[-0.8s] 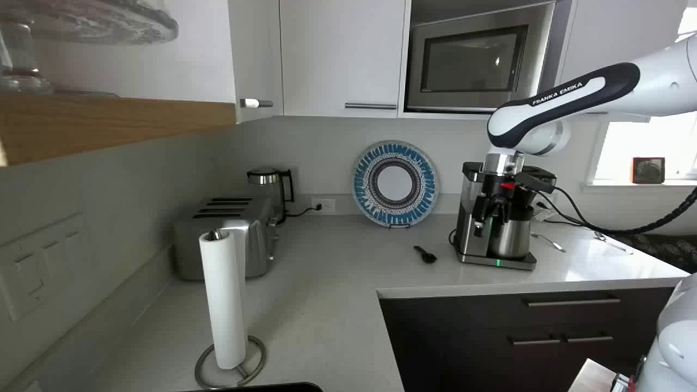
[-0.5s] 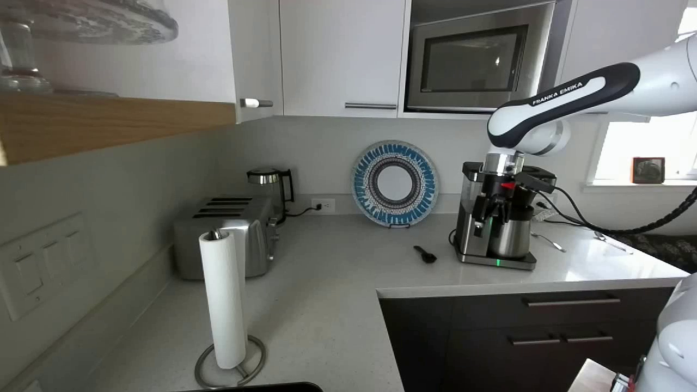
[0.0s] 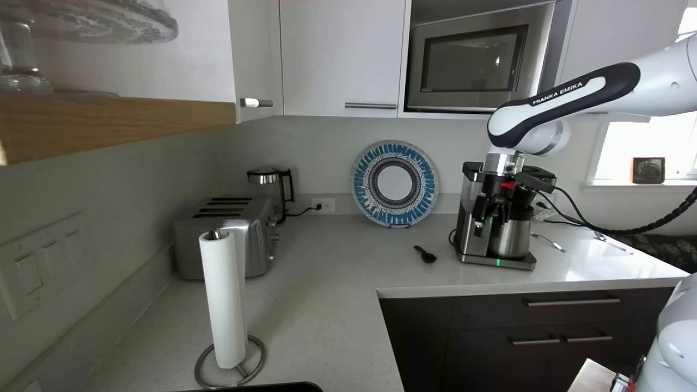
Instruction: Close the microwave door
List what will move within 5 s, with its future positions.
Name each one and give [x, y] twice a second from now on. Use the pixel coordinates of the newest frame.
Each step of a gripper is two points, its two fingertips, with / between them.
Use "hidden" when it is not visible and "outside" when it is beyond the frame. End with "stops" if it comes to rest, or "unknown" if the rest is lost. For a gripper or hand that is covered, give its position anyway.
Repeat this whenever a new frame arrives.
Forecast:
gripper: [496, 238]/[480, 238] [489, 226]/[474, 227] [494, 187]/[474, 192] [491, 155]/[469, 159] [486, 128]/[479, 128] [503, 91]/[503, 91] [532, 78]/[531, 78] [527, 85]/[527, 85] [519, 89]/[519, 89] [517, 92]/[517, 92] [521, 87]/[521, 87]

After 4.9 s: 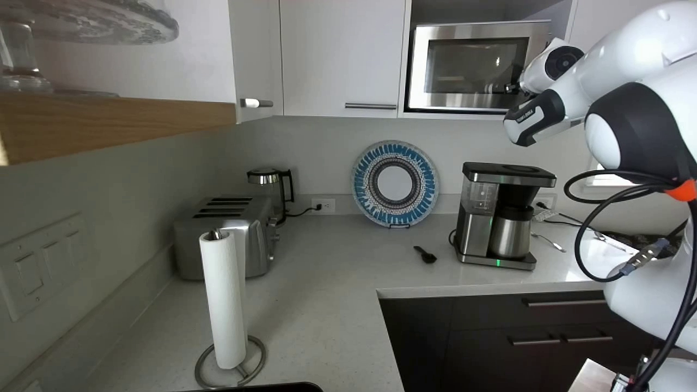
gripper: [520, 88]/[520, 88] [521, 84]/[521, 84] [514, 86]/[514, 86] [515, 84]/[514, 84] [510, 86]/[510, 86] [510, 89]/[509, 89] [483, 115]/[483, 115] [492, 126]/[492, 126] [519, 145]/[511, 147] [520, 149]/[505, 147] [521, 146]/[506, 145]

